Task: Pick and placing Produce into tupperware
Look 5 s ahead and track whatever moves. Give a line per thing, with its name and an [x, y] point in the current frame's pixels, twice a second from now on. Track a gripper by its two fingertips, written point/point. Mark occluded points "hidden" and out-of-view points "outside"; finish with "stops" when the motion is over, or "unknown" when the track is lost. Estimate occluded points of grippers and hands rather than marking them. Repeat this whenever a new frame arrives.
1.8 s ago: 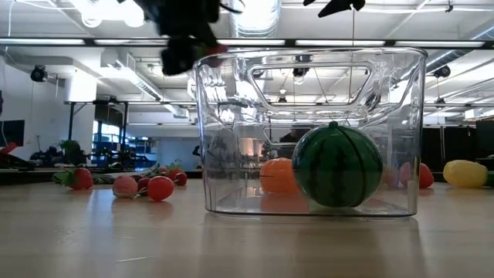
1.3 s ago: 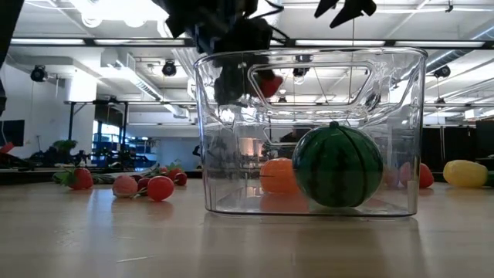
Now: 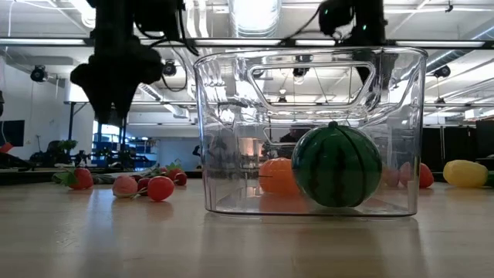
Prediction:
yellow toy pineapple: [467, 174] [467, 174] [467, 174] [467, 174] [467, 174] [467, 174] [465, 169] [363, 84] [306, 75] [280, 122] [255, 169]
toy orange: [281, 176] [281, 176] [281, 176] [281, 176] [281, 176] [281, 176] [281, 176] [281, 176] [281, 176] [273, 177] [265, 178]
robot's left gripper: [105, 125]/[120, 121] [86, 155]/[91, 156] [98, 160]/[103, 162] [98, 160]/[103, 162] [97, 160]/[103, 162] [97, 160]/[103, 162] [97, 160]/[103, 162] [100, 160]/[104, 162] [121, 158]/[113, 161] [122, 155]/[113, 159] [129, 151]/[121, 155]
robot's right gripper: [369, 93]/[381, 91] [409, 125]/[415, 124] [467, 141]/[469, 139] [465, 169]/[471, 163] [463, 182]/[471, 175] [466, 182]/[472, 176] [458, 173]/[467, 171] [346, 76]/[358, 93] [292, 59]/[303, 86] [265, 53]/[287, 83] [332, 107]/[355, 104]

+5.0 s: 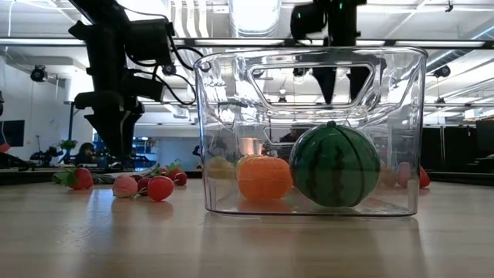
robot's left gripper: [129, 151]/[121, 155] [127, 151]/[123, 155] [158, 133]/[170, 126] [159, 138]/[176, 138] [153, 121]/[167, 117] [117, 85]/[131, 87] [113, 149]/[132, 148] [135, 165]/[155, 164] [138, 165]/[157, 165] [136, 159]/[154, 156] [155, 155]/[173, 153]
robot's right gripper: [332, 107]/[355, 104] [354, 124]/[375, 120] [347, 123]/[367, 121] [346, 123]/[367, 121] [346, 123]/[365, 121] [345, 123]/[363, 121] [343, 123]/[361, 121] [341, 123]/[359, 121] stops

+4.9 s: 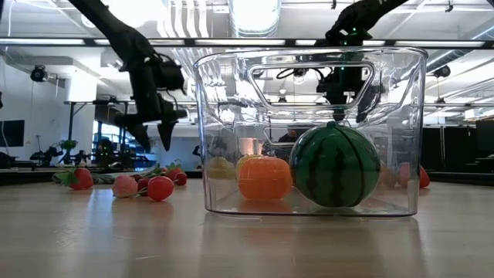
red toy strawberry: [161, 173] [161, 173] [162, 173] [164, 172] [217, 120] [254, 81] hidden hidden hidden hidden hidden
robot's left gripper: [149, 151]/[166, 150] [155, 168]/[172, 169] [156, 172]/[166, 173] [166, 165]/[174, 166] [213, 110]/[217, 104] [249, 90]/[255, 78] [257, 114]/[275, 91] [241, 69]/[259, 42] [226, 65]/[245, 42] [217, 74]/[237, 54] [214, 79]/[233, 60]
robot's right gripper: [339, 123]/[357, 121] [340, 123]/[357, 121] [339, 123]/[356, 121] [339, 123]/[357, 121] [334, 119]/[353, 120] [327, 101]/[343, 106] [341, 96]/[357, 95] [361, 123]/[381, 118] [366, 161]/[383, 155] [369, 172]/[385, 166] [372, 171]/[385, 167]

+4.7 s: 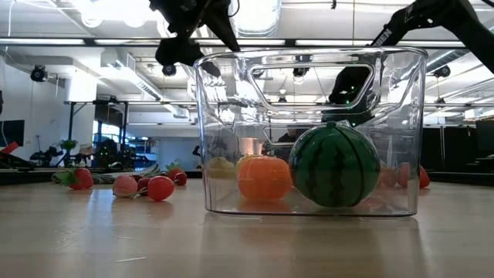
large red toy fruit: hidden hidden hidden [314, 99] [297, 156] [300, 164] stops
robot's left gripper: [217, 74]/[237, 54] [213, 79]/[233, 60] [207, 88]/[226, 72] [186, 74]/[204, 56] [152, 58]/[172, 38] [155, 71]/[176, 52] [156, 71]/[176, 52] [157, 70]/[178, 52] [146, 83]/[170, 75] [154, 135]/[176, 134] [158, 162]/[175, 164]
robot's right gripper: [368, 172]/[383, 167] [374, 167]/[387, 163] [332, 95]/[347, 107] [319, 50]/[334, 73] [314, 69]/[337, 83] [387, 128]/[406, 125] [408, 167]/[426, 167] [409, 178]/[423, 176] [381, 163]/[398, 164] [351, 126]/[367, 130] [339, 107]/[354, 112]

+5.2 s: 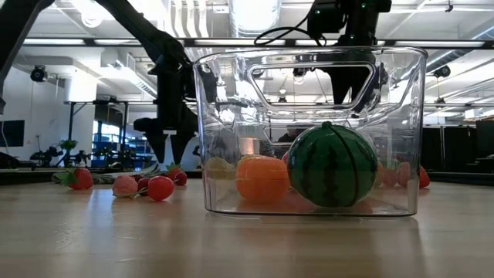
small red toy berry: [160, 177] [160, 177] [160, 177] [160, 177] [163, 171] [194, 133] [255, 74] hidden hidden hidden hidden
robot's left gripper: [161, 160]/[174, 163] [157, 170]/[170, 171] [157, 174]/[170, 175] [152, 175]/[163, 177] [152, 175]/[159, 176] [200, 126]/[206, 123] [259, 74]/[262, 64] [267, 82]/[278, 53] [191, 98]/[210, 87] [187, 106]/[205, 98] [193, 111]/[211, 103]
robot's right gripper: [338, 106]/[353, 112] [338, 106]/[353, 112] [340, 107]/[355, 112] [340, 107]/[354, 112] [340, 107]/[355, 112] [340, 107]/[355, 112] [338, 106]/[357, 112] [329, 94]/[349, 103] [315, 83]/[334, 91] [331, 129]/[348, 129] [347, 167]/[368, 167]

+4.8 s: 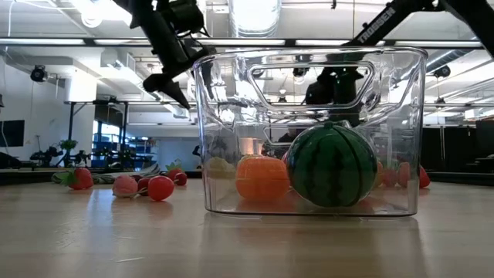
robot's left gripper: [190, 107]/[208, 99] [195, 121]/[212, 115] [196, 122]/[212, 116] [196, 122]/[212, 116] [196, 122]/[212, 116] [197, 122]/[212, 116] [199, 121]/[211, 117] [199, 122]/[208, 120] [192, 132]/[201, 129] [183, 152]/[198, 149] [176, 162]/[193, 161]
robot's right gripper: [340, 159]/[359, 160] [344, 171]/[366, 171] [350, 177]/[367, 176] [352, 180]/[366, 179] [354, 180]/[360, 180] [334, 146]/[339, 148] [318, 82]/[322, 88] [323, 96]/[338, 106] [403, 126]/[420, 125] [398, 136]/[414, 135] [366, 124]/[379, 124]

